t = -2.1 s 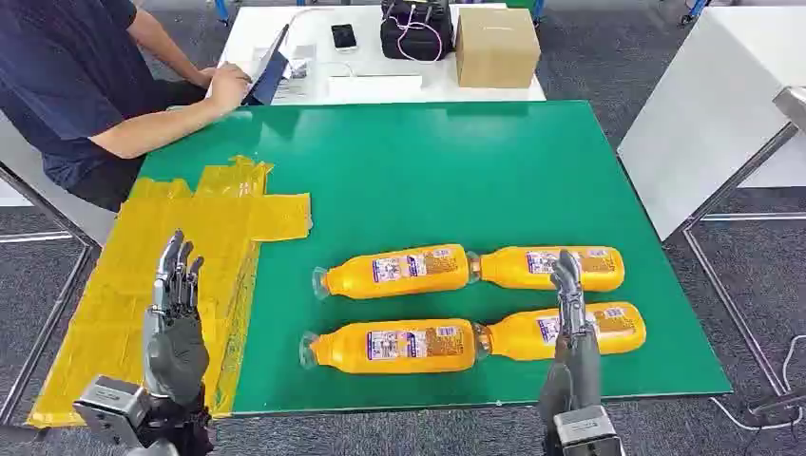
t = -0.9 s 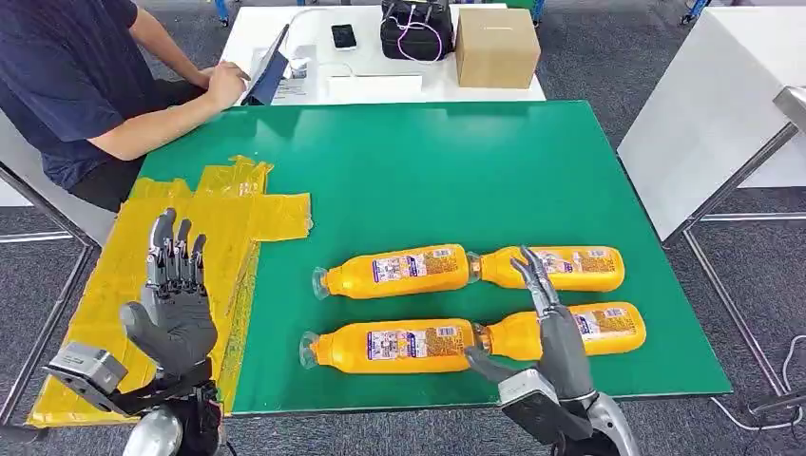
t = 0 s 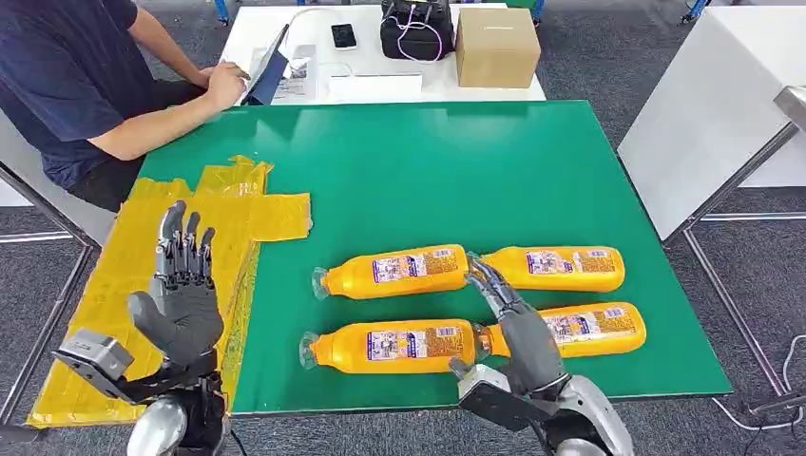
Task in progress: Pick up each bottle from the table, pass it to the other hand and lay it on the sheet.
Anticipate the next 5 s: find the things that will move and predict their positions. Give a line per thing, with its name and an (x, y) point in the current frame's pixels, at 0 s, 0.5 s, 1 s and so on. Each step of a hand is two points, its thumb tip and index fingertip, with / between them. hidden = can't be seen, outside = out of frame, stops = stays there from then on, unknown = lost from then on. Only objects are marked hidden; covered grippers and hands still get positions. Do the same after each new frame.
orange juice bottle: (392, 346) (392, 346) (392, 346) (392, 346) (390, 350) (408, 326) (427, 301) (445, 277) (405, 302) (366, 327) (346, 344)
left robot hand: (136, 295)/(180, 202) (145, 288)/(190, 198) (150, 283)/(196, 195) (156, 278)/(201, 193) (164, 275)/(206, 193) (198, 284)/(222, 203) (232, 294)/(237, 213) (266, 304)/(252, 223) (283, 321)/(271, 227) (300, 338)/(290, 231) (309, 351)/(302, 237)
right robot hand: (452, 364)/(467, 275) (438, 363)/(432, 286) (416, 363)/(402, 287) (405, 372)/(382, 314) (413, 379)/(388, 324) (417, 364)/(417, 307) (421, 348)/(447, 290) (426, 333)/(476, 273) (405, 356)/(430, 289) (384, 380)/(385, 305) (372, 396)/(361, 317)
human hand (person's right) on the left: (214, 68)/(247, 74) (217, 67)/(254, 55) (230, 68)/(252, 52) (212, 68)/(236, 45) (154, 137)/(159, 151) (149, 155)/(151, 169) (144, 172)/(144, 186) (139, 189)/(136, 204) stops
human hand (person's left) on the right: (206, 82)/(220, 73) (206, 82)/(220, 73) (204, 82)/(217, 78) (204, 82)/(217, 78) (199, 86)/(213, 84) (194, 87)/(208, 90) (189, 89)/(203, 96) (184, 91)/(198, 102) stops

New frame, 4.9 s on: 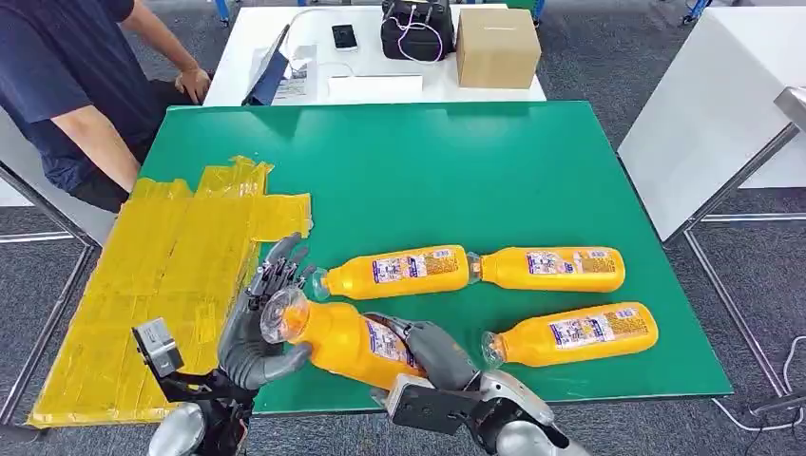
orange juice bottle: (350, 340) (337, 351) (335, 348) (330, 339) (305, 320) (233, 289) (196, 263) (226, 275) (230, 276) (225, 271) (230, 268)
left robot hand: (309, 348)/(300, 236) (309, 355)/(301, 251) (310, 345)/(289, 279) (301, 329)/(273, 281) (279, 308)/(245, 268) (249, 281)/(200, 248) (240, 302)/(232, 249) (264, 326)/(286, 276) (272, 324)/(301, 277) (274, 316)/(306, 270) (246, 295)/(287, 222)
right robot hand: (374, 394)/(365, 315) (368, 399)/(350, 321) (367, 395)/(346, 319) (377, 388)/(362, 305) (407, 365)/(406, 281) (452, 339)/(458, 264) (475, 313)/(494, 241) (473, 271)/(488, 223) (455, 266)/(463, 221) (435, 271)/(435, 222) (411, 278)/(405, 224)

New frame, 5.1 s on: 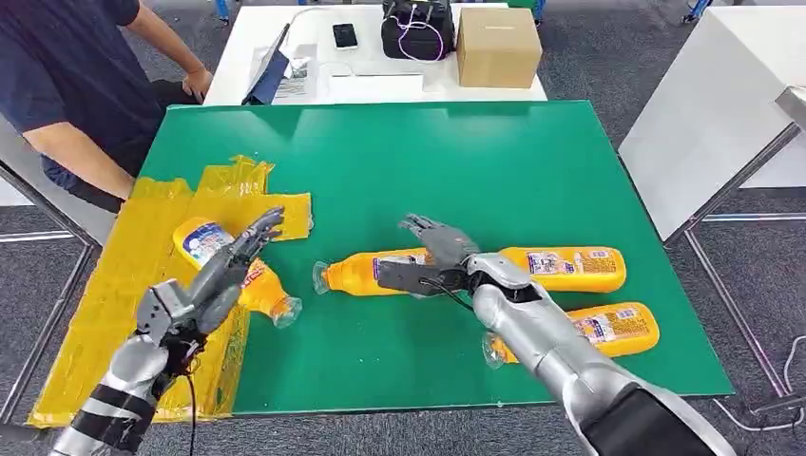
orange juice bottle: (232, 267) (232, 268) (220, 224) (230, 68) (246, 69) stops
orange juice bottle: (394, 271) (395, 286) (401, 276) (407, 189) (375, 212) (317, 271) (294, 302) (290, 309) (309, 306) (312, 310) (307, 312)
left robot hand: (239, 290)/(282, 210) (224, 271)/(257, 186) (208, 271)/(233, 184) (189, 280)/(198, 198) (246, 281)/(227, 199) (266, 314)/(236, 208) (264, 346)/(280, 224) (268, 357)/(293, 231) (298, 363)/(312, 230) (293, 358)/(331, 234) (288, 347)/(345, 245)
right robot hand: (405, 280)/(399, 224) (418, 307)/(409, 257) (422, 300)/(419, 253) (401, 257)/(443, 202) (378, 282)/(417, 219) (340, 343)/(359, 263) (333, 369)/(336, 284) (332, 376)/(328, 290) (339, 384)/(348, 301) (343, 387)/(355, 307) (344, 385)/(352, 307)
human hand (person's right) on the left: outside (201, 159)/(200, 173) (178, 184)/(191, 217) (242, 98)/(256, 110) (205, 73)/(218, 86) (137, 178)/(140, 193) outside outside outside outside outside

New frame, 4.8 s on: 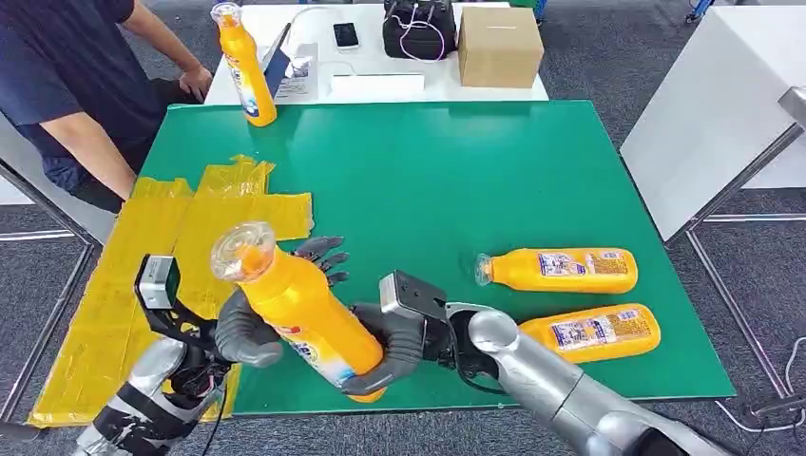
orange juice bottle: (305, 315) (310, 309) (314, 311) (244, 278) (187, 276) (184, 312) (211, 318) (219, 322) (217, 347) (217, 349) (203, 293)
left robot hand: (278, 353)/(341, 239) (302, 339)/(351, 253) (310, 343)/(338, 278) (253, 306)/(237, 253) (211, 300)/(185, 252) (214, 334)/(218, 284) (237, 341)/(255, 286) (240, 333)/(253, 257) (249, 304)/(229, 230) (243, 290)/(222, 221) (239, 288)/(220, 218)
right robot hand: (343, 387)/(350, 307) (346, 383)/(354, 306) (351, 383)/(358, 306) (421, 351)/(421, 270) (488, 357)/(491, 265) (538, 405)/(550, 298) (585, 408)/(585, 304) (613, 392)/(619, 302) (615, 375)/(628, 299) (607, 365)/(625, 298) (596, 362)/(610, 300)
human hand (person's right) on the left: outside outside outside outside outside outside outside outside outside (159, 219)/(169, 234) (148, 200)/(157, 222)

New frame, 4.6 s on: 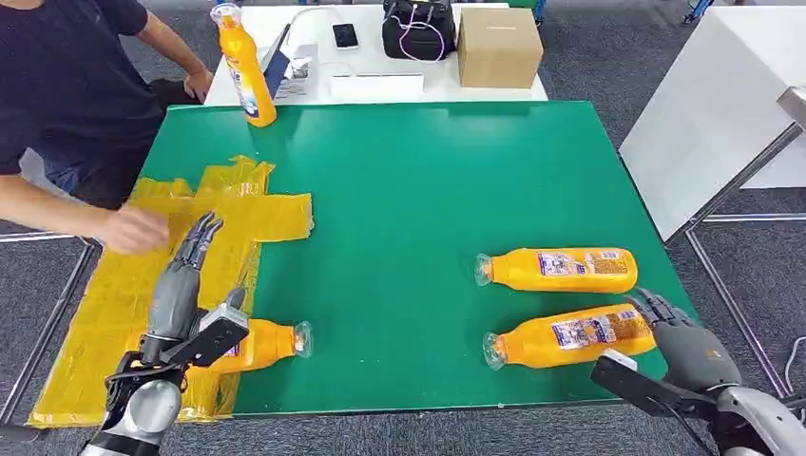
orange juice bottle: (217, 348) (200, 279) (184, 211) (181, 171) (193, 176) (198, 164) (205, 116) (210, 78) stops
orange juice bottle: (574, 335) (569, 334) (564, 333) (563, 343) (553, 352) (510, 324) (456, 277) (407, 243) (376, 262) (346, 281) (321, 296)
left robot hand: (241, 288)/(222, 220) (239, 288)/(220, 218) (237, 287)/(219, 216) (239, 283)/(223, 211) (238, 281)/(241, 210) (242, 288)/(254, 216) (273, 291)/(251, 210) (298, 295)/(251, 206) (303, 303)/(266, 208) (308, 310)/(280, 210) (312, 315)/(290, 216)
right robot hand: (604, 363)/(625, 297) (594, 362)/(607, 300) (583, 362)/(589, 303) (580, 372)/(582, 316) (575, 387)/(578, 333) (535, 369)/(540, 314) (478, 325)/(485, 266) (427, 293)/(435, 231) (405, 309)/(407, 246) (383, 325)/(379, 261) (365, 338)/(356, 273)
human hand (person's right) on the left: (159, 219)/(169, 234) (145, 195)/(154, 219) (132, 171)/(139, 204) (137, 155)/(142, 186) (160, 163)/(158, 183) (171, 165)/(167, 185) (188, 132)/(195, 151) (201, 106)/(217, 123) outside outside outside

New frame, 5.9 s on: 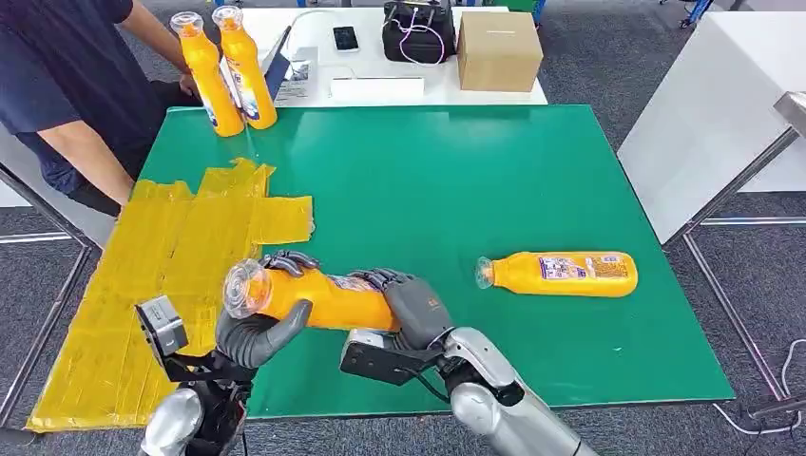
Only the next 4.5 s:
orange juice bottle: (317, 299) (304, 297) (257, 284) (204, 275) (218, 285) (242, 281) (281, 256) (307, 237) (292, 229) (226, 203)
left robot hand: (307, 304)/(273, 258) (293, 301)/(256, 259) (249, 286)/(210, 252) (239, 281)/(211, 246) (255, 314)/(256, 262) (274, 327)/(283, 262) (299, 310)/(283, 236) (275, 291)/(258, 211) (241, 281)/(234, 197) (228, 282)/(226, 194)
right robot hand: (360, 338)/(351, 273) (364, 335)/(361, 266) (404, 328)/(426, 251) (436, 320)/(456, 255) (483, 300)/(506, 241) (517, 289)/(543, 236) (530, 291)/(560, 242) (547, 291)/(577, 244) (555, 290)/(576, 240) (556, 296)/(561, 248)
human hand (person's right) on the left: outside outside outside outside outside outside outside (232, 130)/(242, 145) (237, 155)/(236, 176) (170, 167)/(164, 187)

